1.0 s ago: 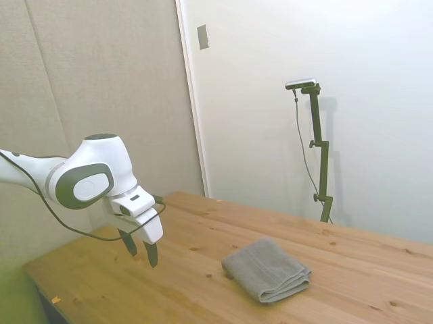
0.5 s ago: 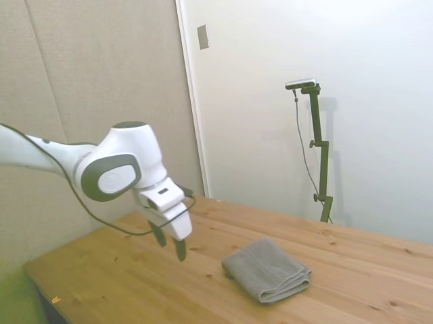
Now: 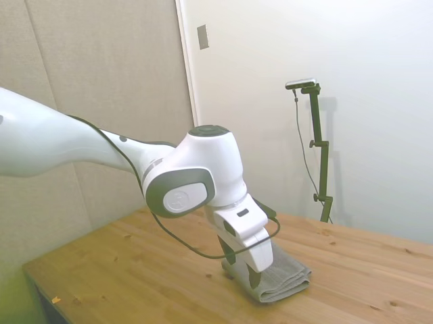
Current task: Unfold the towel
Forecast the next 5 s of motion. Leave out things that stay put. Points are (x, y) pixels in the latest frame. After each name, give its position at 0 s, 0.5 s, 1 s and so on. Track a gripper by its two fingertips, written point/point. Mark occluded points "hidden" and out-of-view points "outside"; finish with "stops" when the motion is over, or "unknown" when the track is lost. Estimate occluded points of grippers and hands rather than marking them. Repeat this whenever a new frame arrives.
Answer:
gray towel: (267, 270) (267, 270) (267, 270) (267, 270) (267, 270) (267, 270) (267, 270) (267, 270) (265, 269) (258, 261) (242, 261)
gripper: (254, 284)/(234, 262) (274, 306)/(252, 278) (283, 308)/(262, 278) (269, 309)/(249, 279) (272, 307)/(252, 277) (272, 306)/(252, 276) (269, 302)/(254, 280) (266, 290)/(259, 281) (261, 253)/(261, 253) (233, 219)/(233, 219) (192, 225)/(192, 225)

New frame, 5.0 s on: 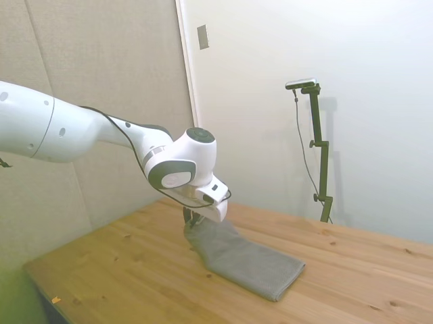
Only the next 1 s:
gripper: (192, 225)/(192, 225) (189, 235)/(185, 233) (206, 237)/(194, 230)

